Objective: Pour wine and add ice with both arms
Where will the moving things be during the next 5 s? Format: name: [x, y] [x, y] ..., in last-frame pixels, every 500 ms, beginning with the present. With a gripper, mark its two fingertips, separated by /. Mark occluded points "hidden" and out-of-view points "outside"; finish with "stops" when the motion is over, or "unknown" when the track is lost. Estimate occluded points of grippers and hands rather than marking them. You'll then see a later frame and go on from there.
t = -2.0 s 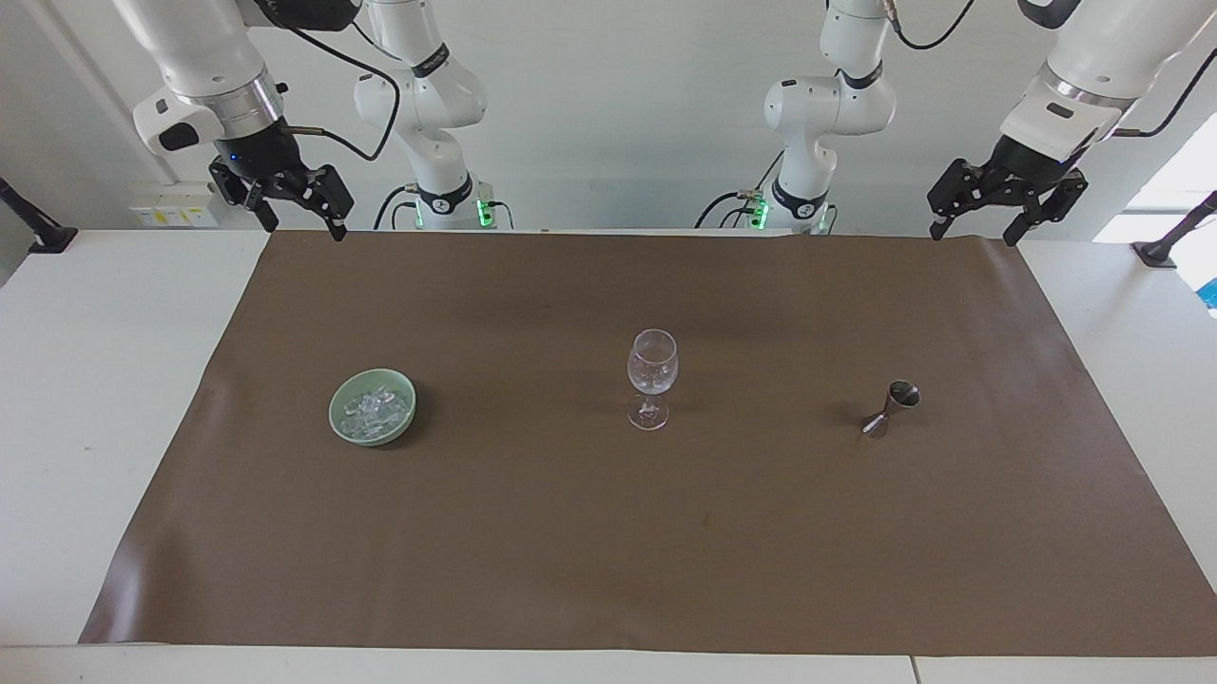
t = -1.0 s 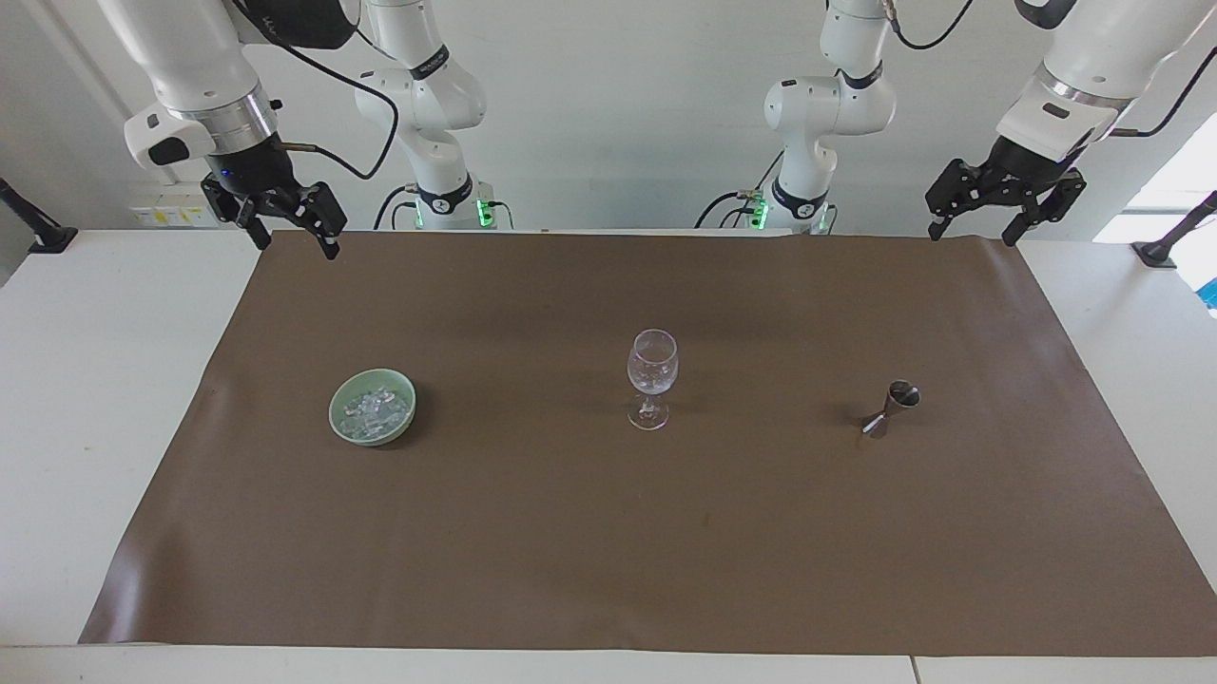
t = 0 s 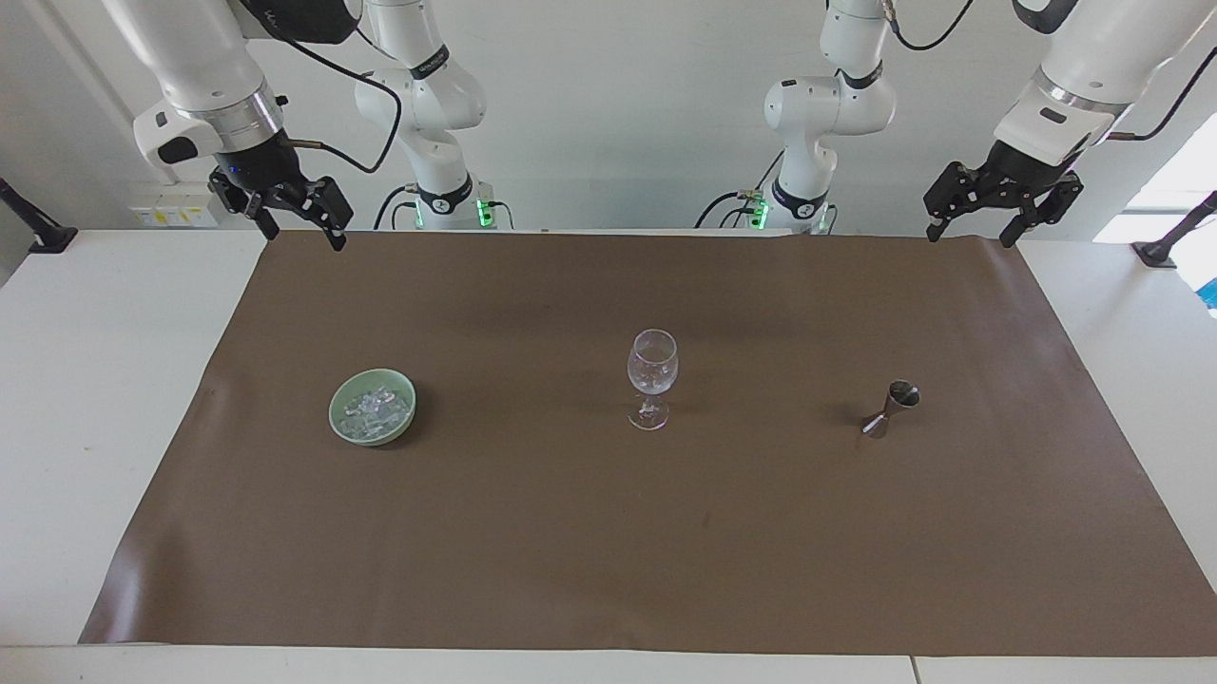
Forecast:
robot's left gripper: [938, 239]/[1007, 243] [935, 242]/[1003, 247] [930, 241]/[998, 245] [935, 242]/[1004, 246] [939, 240]/[1008, 244] [940, 256]/[1009, 260] [949, 285]/[1017, 288] [944, 315]/[1007, 313] [944, 340]/[992, 325] [949, 367]/[979, 338] [929, 364]/[951, 334]

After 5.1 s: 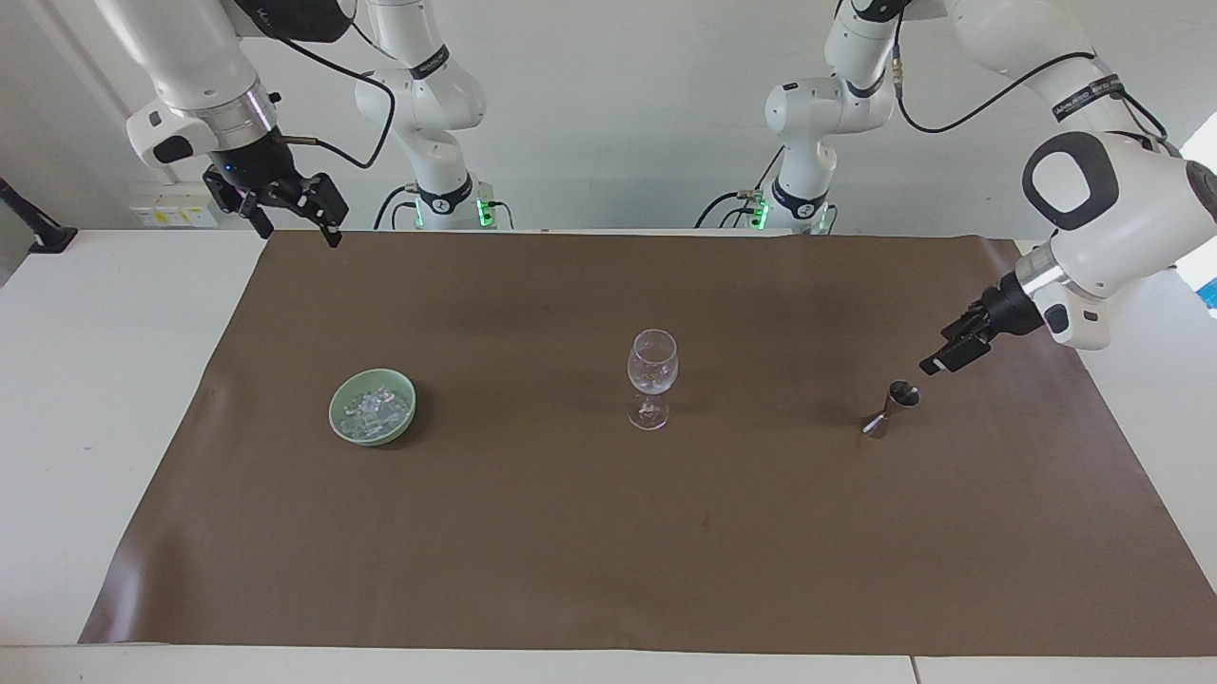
robot's left gripper: [927, 369]/[947, 339] [930, 381]/[937, 348] [956, 402]/[944, 361] [965, 421]/[945, 377] [957, 426]/[933, 381] [954, 425]/[929, 380] [959, 428]/[931, 382] [959, 432]/[929, 385] [954, 434]/[923, 387] [935, 433]/[905, 387] [927, 430]/[894, 387]

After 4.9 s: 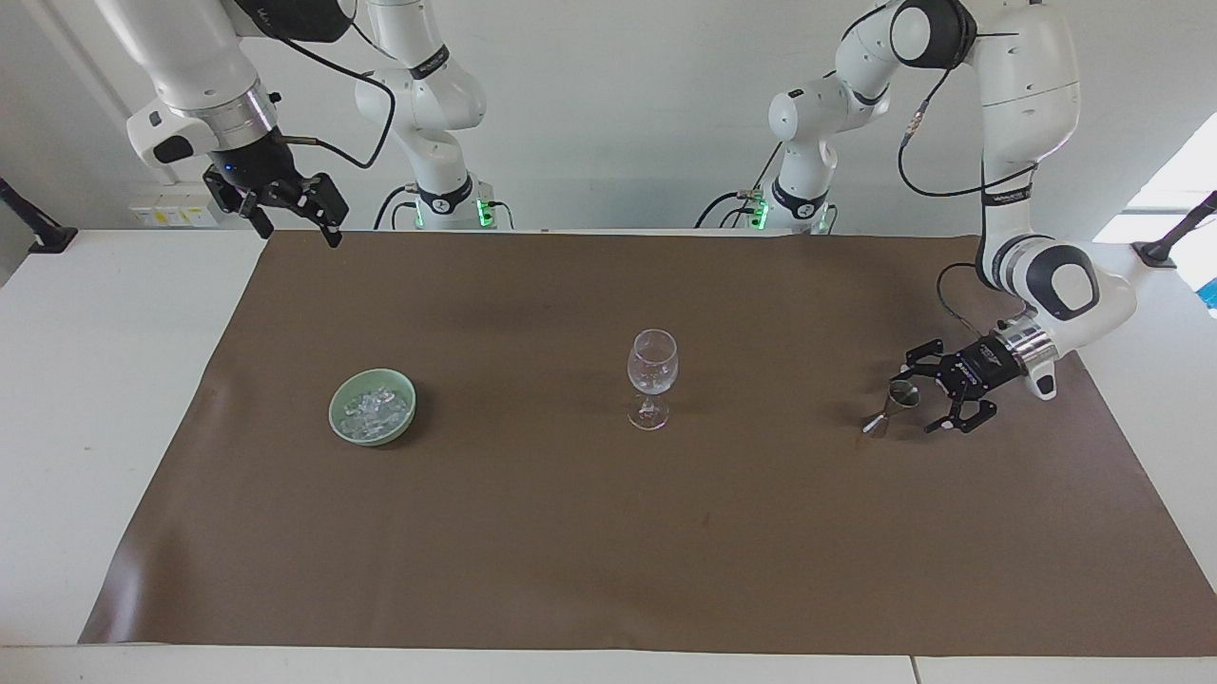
steel double-cone jigger: [890, 408] [890, 408] [890, 408] [890, 408] [890, 408] [890, 408] [890, 408] [890, 408] [890, 408] [881, 404] [866, 398]
robot's left gripper: [927, 431]/[895, 388] [910, 428]/[877, 388] [905, 430]/[871, 390] [903, 430]/[869, 389] [907, 433]/[871, 392] [908, 435]/[871, 393] [902, 435]/[869, 399] [884, 424]/[876, 415] [885, 425]/[877, 415] [874, 420]/[866, 410] [859, 417]/[851, 407]

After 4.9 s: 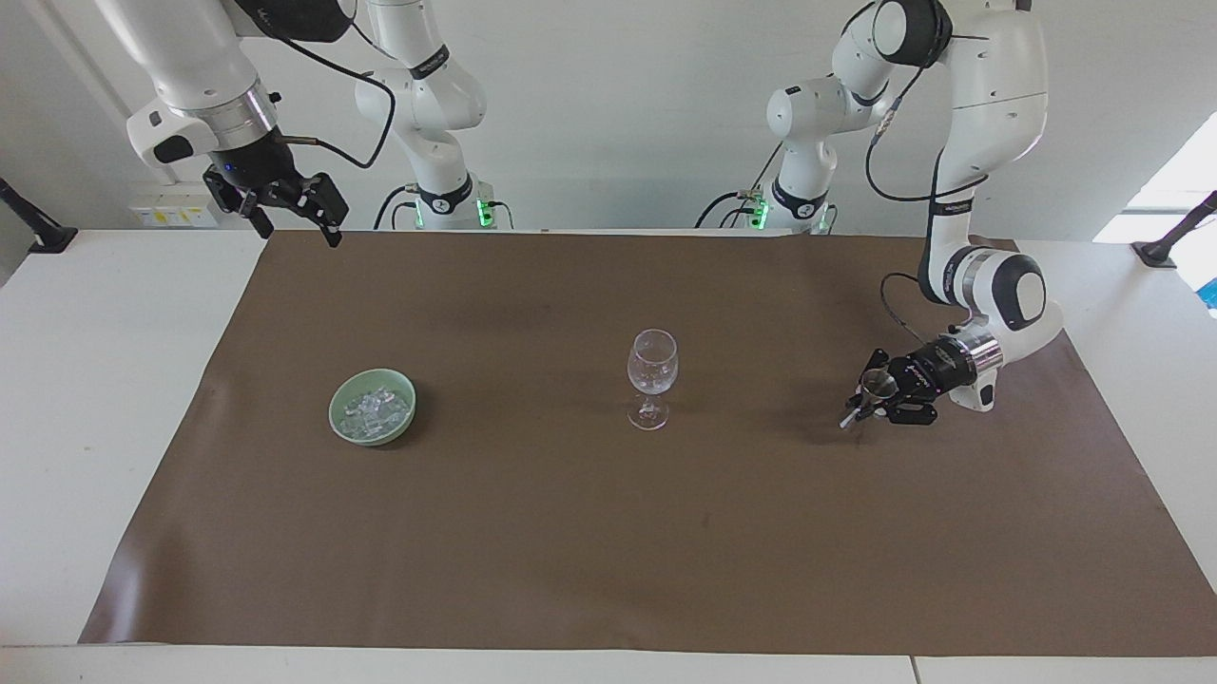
steel double-cone jigger: [867, 399] [859, 393] [818, 368] [767, 359] [735, 355] [715, 350] [710, 349] [697, 345] stops
robot's left gripper: [860, 417]/[851, 407] [854, 412]/[845, 402] [814, 389]/[804, 379] [762, 379]/[753, 370] [733, 375]/[724, 367] [713, 370]/[705, 362] [709, 368]/[703, 363] [696, 362]/[692, 359] stops

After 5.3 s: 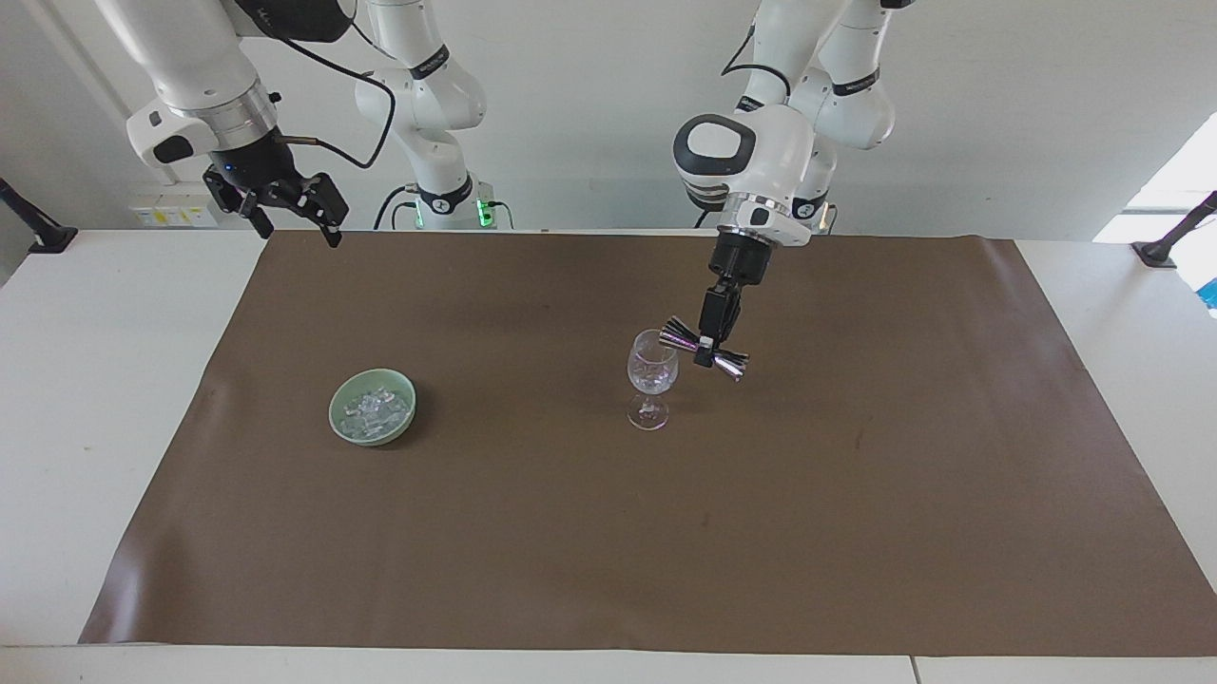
steel double-cone jigger: [704, 350] [694, 344] [692, 342] [690, 345] [705, 361] [746, 387] [782, 403] [804, 410] [825, 411] [840, 407] [850, 400]
robot's left gripper: [703, 366]/[705, 367] [692, 359]/[695, 361] [690, 357]/[697, 360] [689, 359]/[696, 362] [691, 371]/[696, 373] [748, 406]/[747, 406] [784, 422]/[778, 419] [804, 431]/[794, 425] [829, 437]/[817, 430] [844, 426]/[833, 418] [846, 421]/[836, 412]

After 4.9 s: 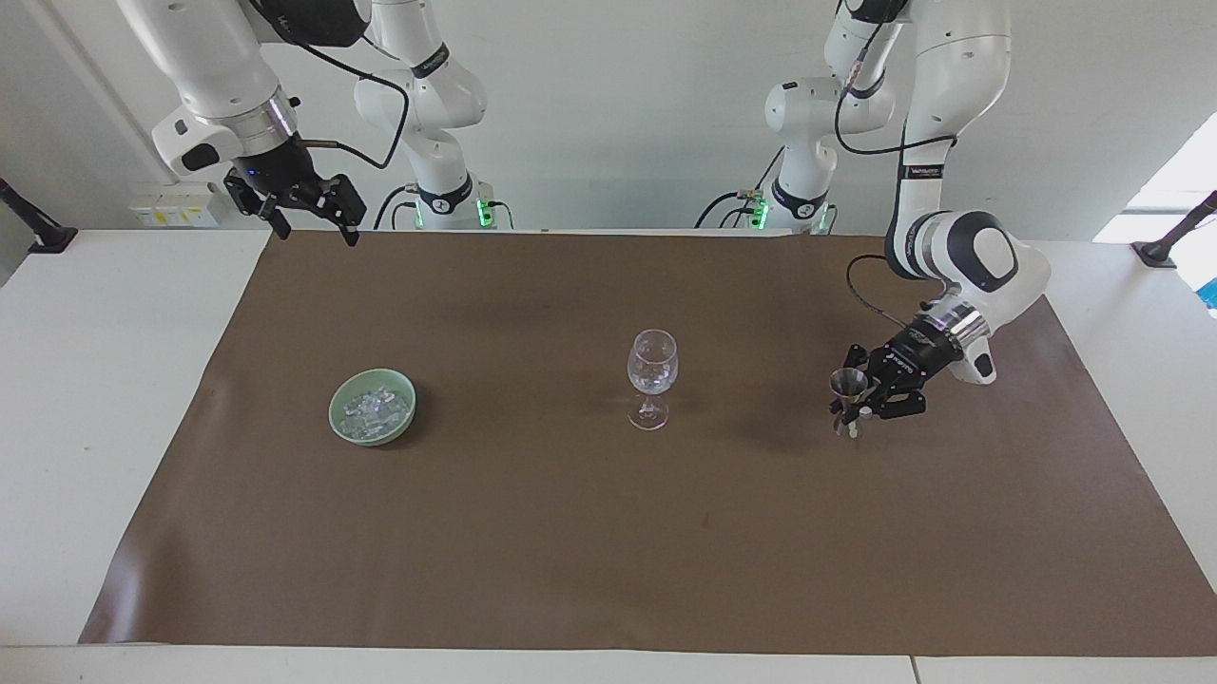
steel double-cone jigger: [848, 401] [861, 393] [875, 390] [882, 392] stops
robot's left gripper: [845, 422]/[836, 413] [859, 413]/[850, 403] [871, 409]/[863, 399] [877, 409]/[870, 399] [876, 411]/[867, 399] [890, 420]/[864, 387] [900, 415]/[869, 375] [927, 405]/[903, 367] [954, 404]/[943, 369] [958, 396]/[968, 367] [939, 357]/[973, 338]
robot's right gripper: [288, 234]/[352, 241] [296, 239]/[358, 245] [307, 263]/[368, 268] [313, 290]/[374, 293] [330, 339]/[389, 333] [328, 384]/[386, 377] [340, 399]/[386, 393] [347, 404]/[384, 400] [348, 404]/[385, 401] [353, 405]/[384, 403] [363, 405]/[376, 404]

